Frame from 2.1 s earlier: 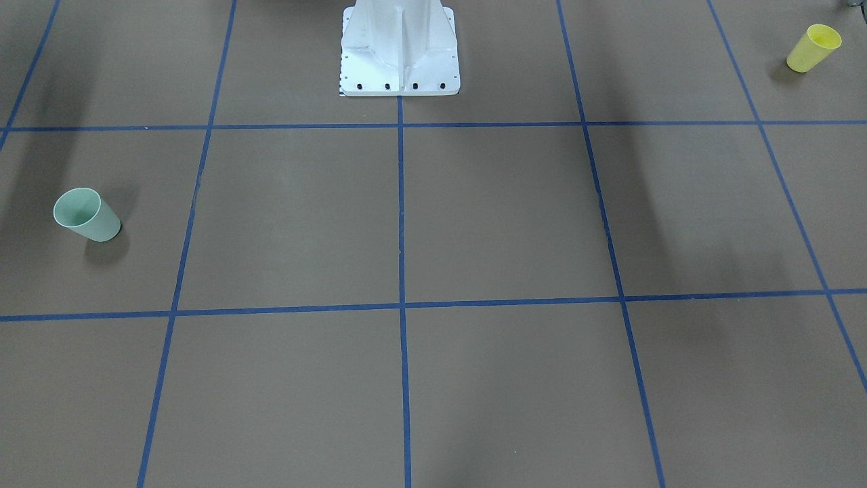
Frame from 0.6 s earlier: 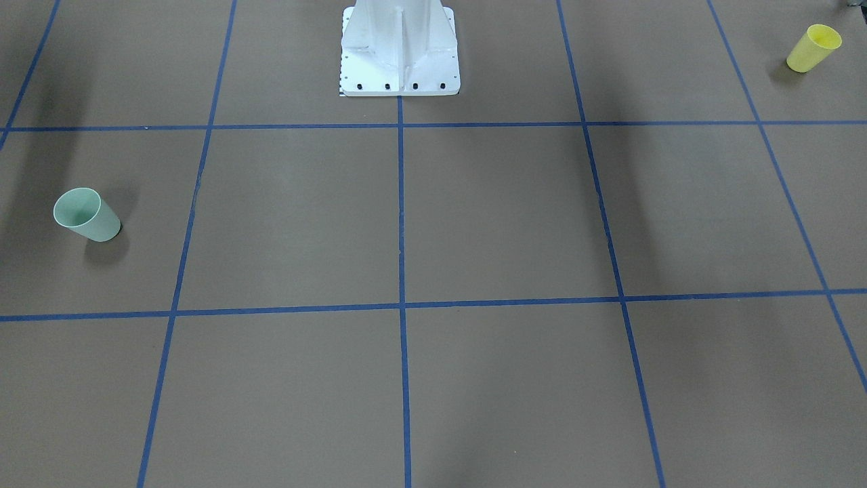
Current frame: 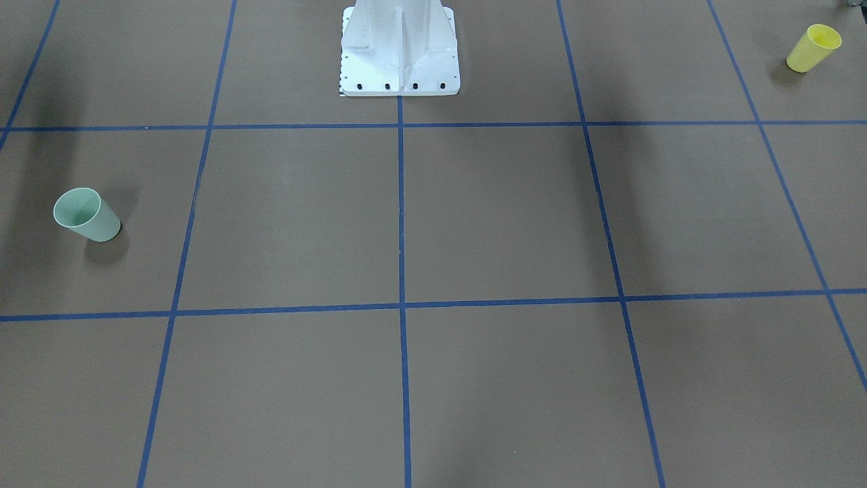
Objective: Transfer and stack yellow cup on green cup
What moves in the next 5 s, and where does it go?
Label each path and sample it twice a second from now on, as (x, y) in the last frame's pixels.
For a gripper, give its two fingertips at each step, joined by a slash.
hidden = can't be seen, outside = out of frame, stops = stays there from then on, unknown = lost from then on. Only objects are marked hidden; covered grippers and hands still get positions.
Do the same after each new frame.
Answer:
robot's left gripper: outside outside outside outside outside outside outside outside outside outside (845, 65)/outside

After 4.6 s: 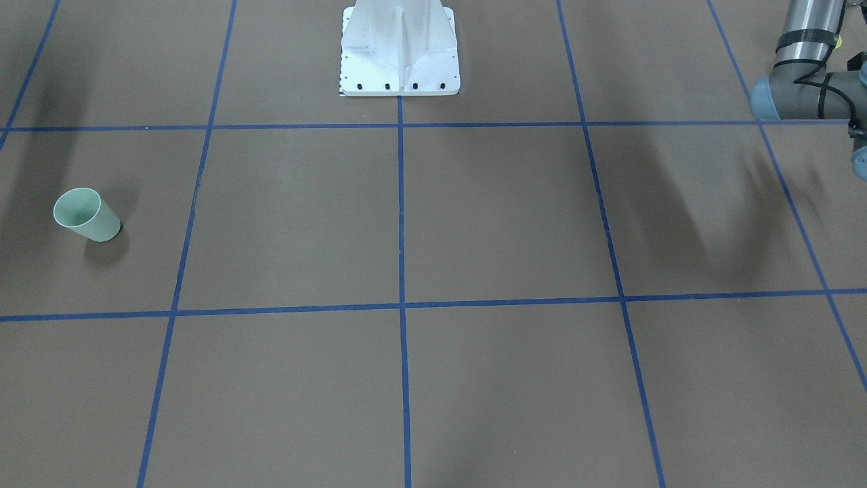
robot's left gripper: outside (839, 66)/outside (825, 66)/(862, 79) (816, 64)/(851, 73) (807, 63)/(840, 70) (802, 61)/(833, 66) (798, 56)/(827, 62) (797, 50)/(825, 55) (797, 49)/(824, 53) (794, 52)/(821, 55) (792, 55)/(819, 58)

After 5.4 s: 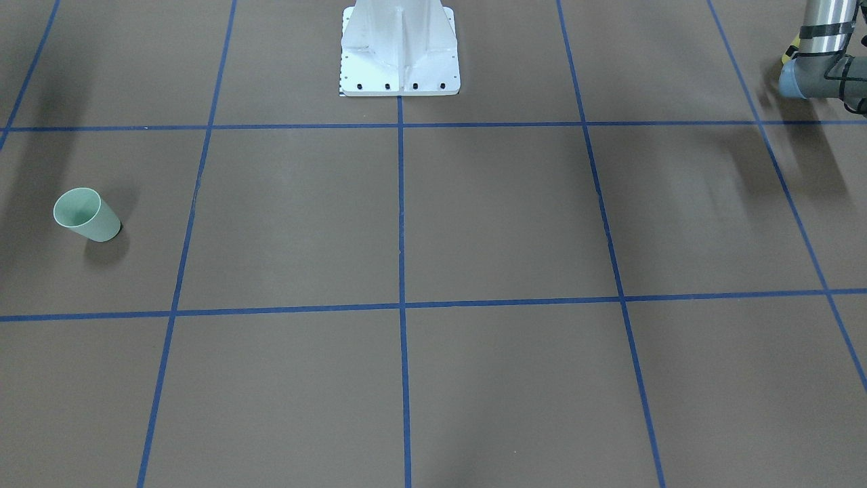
yellow cup: (809, 45) (807, 42) (811, 39) (824, 33) (838, 27) hidden hidden hidden hidden hidden hidden
robot's left gripper: (791, 57)/(819, 59) (790, 58)/(813, 60) (789, 57)/(811, 59) (794, 51)/(817, 54) (819, 40)/(845, 46) (853, 31)/outside outside outside outside outside outside

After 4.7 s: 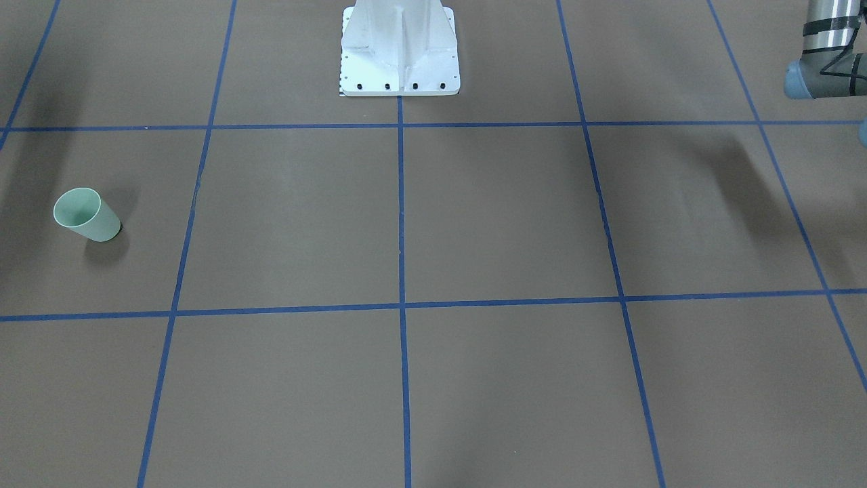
yellow cup: hidden hidden hidden hidden hidden hidden hidden hidden (799, 236) (732, 217) (629, 187)
robot's left gripper: outside outside outside outside outside outside outside outside outside/(825, 244) (734, 237)/(694, 206) (608, 205)/(584, 170)
robot's right gripper: outside outside outside outside outside outside outside outside outside outside (11, 142)/outside

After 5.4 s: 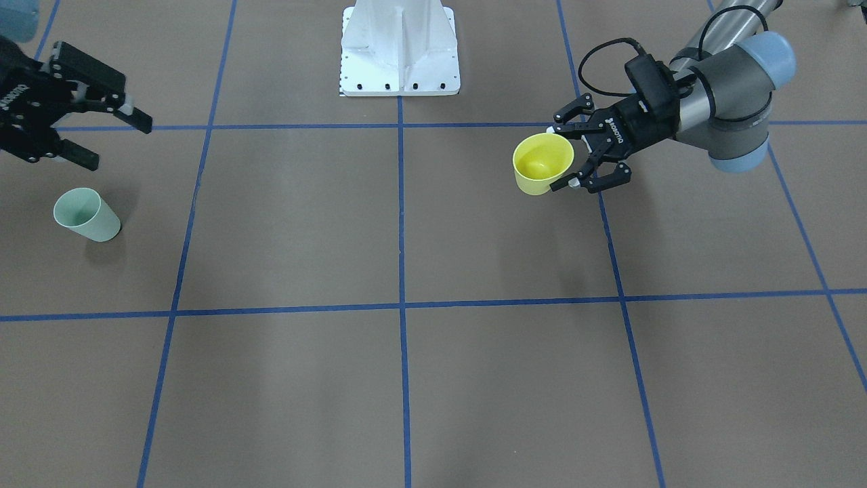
yellow cup: (542, 163) (513, 170) (491, 175) (482, 175) (477, 174) stops
robot's left gripper: (551, 190)/(534, 155) (521, 194)/(507, 161) (501, 203)/(488, 170) (492, 202)/(479, 169) (488, 197)/(475, 164) stops
robot's right gripper: (150, 130)/(99, 164) (291, 116)/(237, 144) (385, 112)/(330, 134) (443, 122)/(383, 138) (466, 168)/(404, 177) (476, 180)/(414, 188) (481, 172)/(420, 182) (479, 170)/(419, 181) (479, 170)/(421, 180) (478, 170)/(421, 179) (475, 170)/(429, 178)

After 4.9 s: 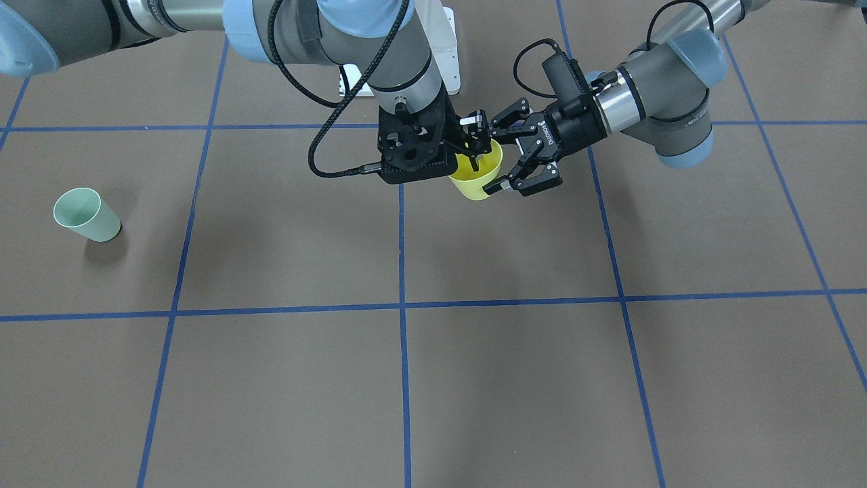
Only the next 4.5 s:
yellow cup: (475, 168) (477, 167) (472, 168) (441, 177) (401, 188) (340, 200) (262, 213) (184, 226) (123, 224) (80, 205)
robot's left gripper: (484, 193)/(472, 159) (484, 191)/(473, 158) (481, 189)/(469, 151) (488, 195)/(473, 150) (523, 226)/(497, 183) (610, 277)/(569, 240) (750, 319)/(690, 293) (866, 293)/(799, 278) outside outside
robot's right gripper: (476, 170)/(425, 178) (462, 174)/(447, 176) (452, 179)/(449, 180) (440, 175)/(437, 175) (391, 184)/(389, 184) (323, 221)/(320, 221) (237, 242)/(234, 242) (161, 247)/(158, 247) (83, 233)/(80, 234) (46, 213)/(43, 214)

